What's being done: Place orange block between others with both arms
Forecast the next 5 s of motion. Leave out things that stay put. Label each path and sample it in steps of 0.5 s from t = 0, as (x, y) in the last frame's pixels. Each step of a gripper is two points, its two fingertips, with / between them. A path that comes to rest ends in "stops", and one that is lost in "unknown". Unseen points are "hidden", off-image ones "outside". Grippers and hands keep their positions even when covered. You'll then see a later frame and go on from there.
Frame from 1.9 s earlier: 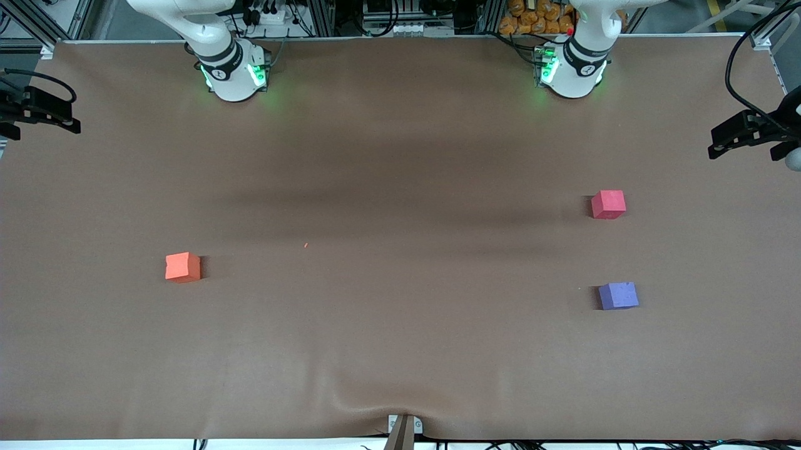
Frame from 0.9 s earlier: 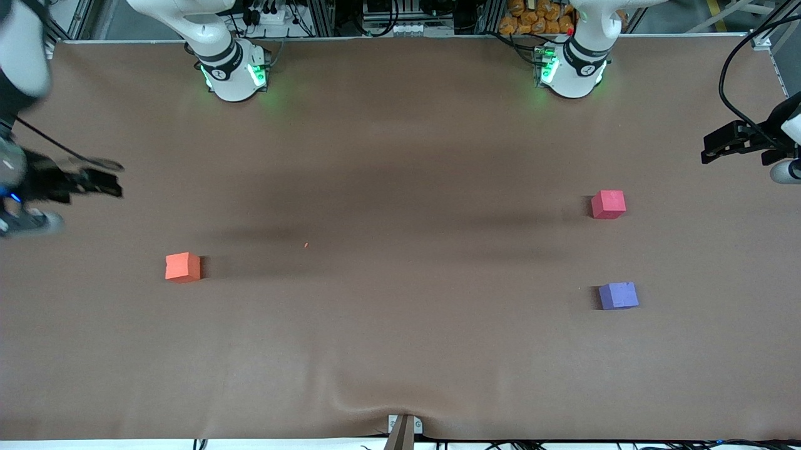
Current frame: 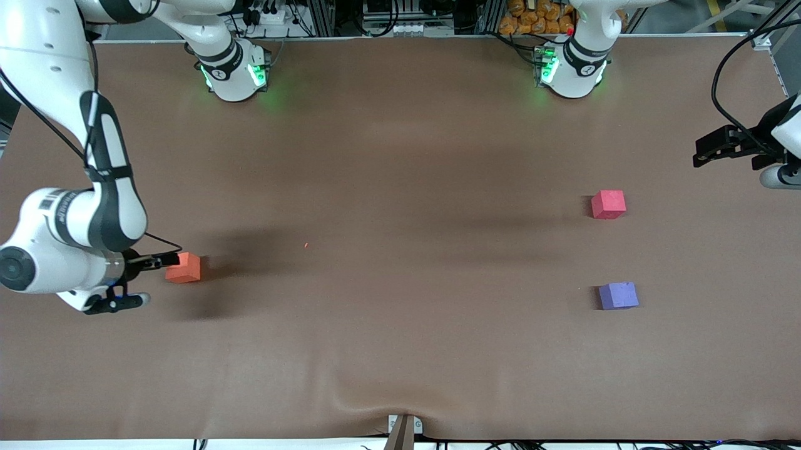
orange block: (183, 267) (183, 267) (190, 266) (249, 257) (307, 249) (366, 238) (424, 221) (429, 215) (429, 215) hidden (429, 215)
robot's left gripper: (696, 163)/(750, 164) (693, 166)/(747, 168) (695, 167)/(748, 169) (690, 172)/(742, 174) (688, 172)/(740, 174) (685, 172)/(737, 175) (673, 176)/(723, 178) (619, 212)/(663, 219) (541, 219)/(582, 227) (457, 207)/(495, 213) (414, 211)/(447, 214)
robot's right gripper: (141, 267)/(175, 261) (154, 275)/(187, 267) (162, 270)/(192, 263) (174, 278)/(192, 273) (256, 270)/(273, 267) (362, 233)/(379, 234) (416, 213)/(432, 214) (418, 212)/(439, 210) (381, 211)/(416, 208) (204, 164)/(247, 164) (59, 148)/(109, 141)

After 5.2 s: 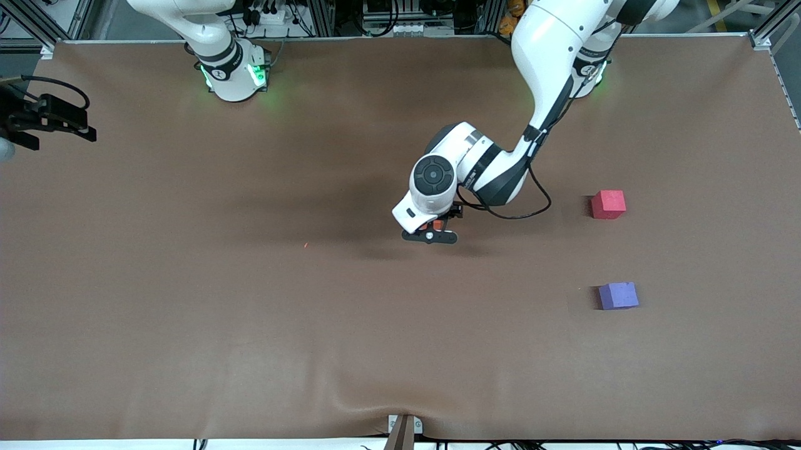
orange block: (429, 215) (441, 221) (453, 227) (497, 235) (600, 247) (613, 253) stops
robot's left gripper: (414, 212)/(447, 214) (411, 208)/(443, 209) (422, 210)/(441, 210) (487, 232)/(508, 231) (593, 240)/(614, 241) (607, 247)/(627, 248) (602, 248)/(622, 248) (601, 248)/(620, 248) (597, 248)/(625, 249) (628, 248)/(667, 248) (688, 229)/(739, 227)

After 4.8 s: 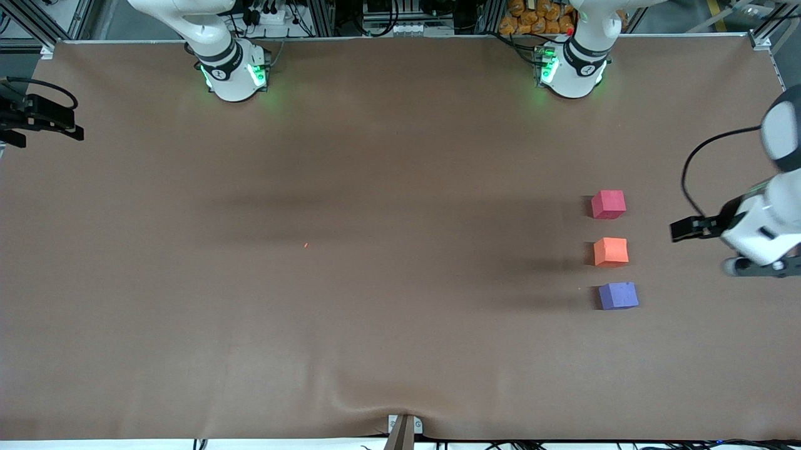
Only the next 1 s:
robot's left gripper: (675, 238)/(723, 236) (702, 198)/(756, 195) (692, 165)/(743, 160)

